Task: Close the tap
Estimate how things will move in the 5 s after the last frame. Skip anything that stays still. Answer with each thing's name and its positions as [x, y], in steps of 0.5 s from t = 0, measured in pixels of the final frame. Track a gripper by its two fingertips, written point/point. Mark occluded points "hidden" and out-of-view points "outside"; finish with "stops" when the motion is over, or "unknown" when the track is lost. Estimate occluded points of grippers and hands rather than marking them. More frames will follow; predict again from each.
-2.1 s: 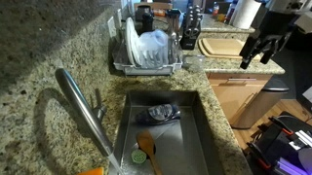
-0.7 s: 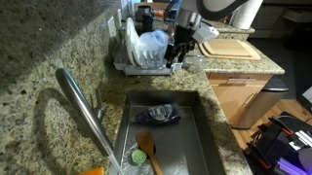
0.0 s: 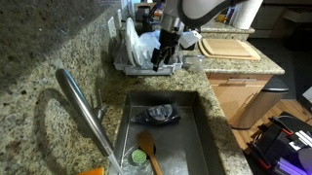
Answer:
gripper: [165, 63]/[155, 70] [140, 77]/[134, 85] [139, 79]/[133, 87] [124, 75]/[119, 86] [116, 72]/[110, 83] [114, 82]/[106, 91] [105, 80]/[97, 91] [95, 80]/[87, 88] [99, 81]/[90, 89] [105, 80]/[95, 90] [110, 75]/[103, 86]

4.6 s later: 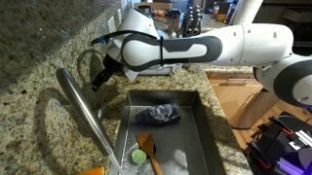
gripper: [105, 80]/[95, 89] [110, 75]/[103, 87] [105, 79]/[96, 89] [99, 83]/[88, 89] [109, 83]/[98, 92] [111, 77]/[102, 87] [113, 65]/[104, 76] [112, 78]/[102, 88] [116, 79]/[108, 90] [113, 79]/[104, 90] [102, 78]/[90, 87]

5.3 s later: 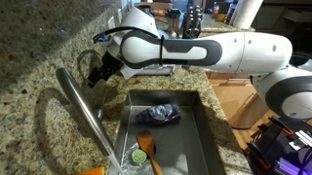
gripper: [104, 79]/[91, 86] [110, 80]/[97, 86] [113, 83]/[104, 92] [115, 85]/[108, 95] [121, 86]/[114, 95] [118, 86]/[112, 96] [111, 80]/[106, 91] [106, 79]/[99, 89] [92, 77]/[82, 84] [109, 89]/[100, 98] [116, 83]/[110, 96]

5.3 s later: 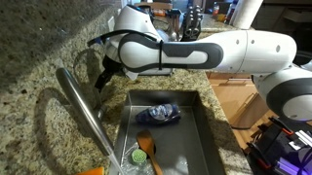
gripper: [107, 80]/[99, 91] [105, 80]/[96, 90] [106, 80]/[97, 91] [95, 77]/[84, 86] [100, 80]/[89, 88] [109, 80]/[99, 90] [112, 77]/[102, 87] [117, 73]/[107, 83] [115, 76]/[106, 87] [108, 77]/[98, 87] [98, 76]/[87, 85]

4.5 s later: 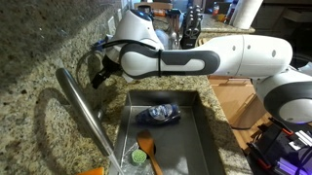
gripper: [106, 76]/[96, 87] [98, 76]/[87, 85] [108, 85]/[97, 95] [109, 85]/[97, 95] [102, 67]/[88, 76] [96, 77]/[80, 85] [112, 81]/[96, 90] [123, 74]/[107, 85] [126, 81]/[112, 92] [124, 81]/[111, 93] [110, 80]/[95, 88]

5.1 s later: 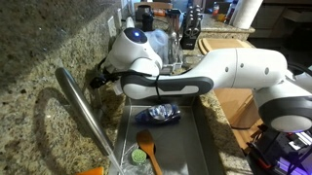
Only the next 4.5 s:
metal tap handle: [98, 104] [98, 104] [98, 104] [98, 104] [98, 105] [97, 106] [97, 106] [97, 107] [95, 108] [94, 109]
gripper: [111, 81]/[96, 88] [111, 81]/[96, 88] [111, 81]/[96, 88] [111, 81]/[96, 88] [108, 90]/[94, 101] [108, 90]/[94, 101] [107, 87]/[94, 100] [107, 87]/[93, 100] [104, 82]/[92, 98] [103, 80]/[92, 97]

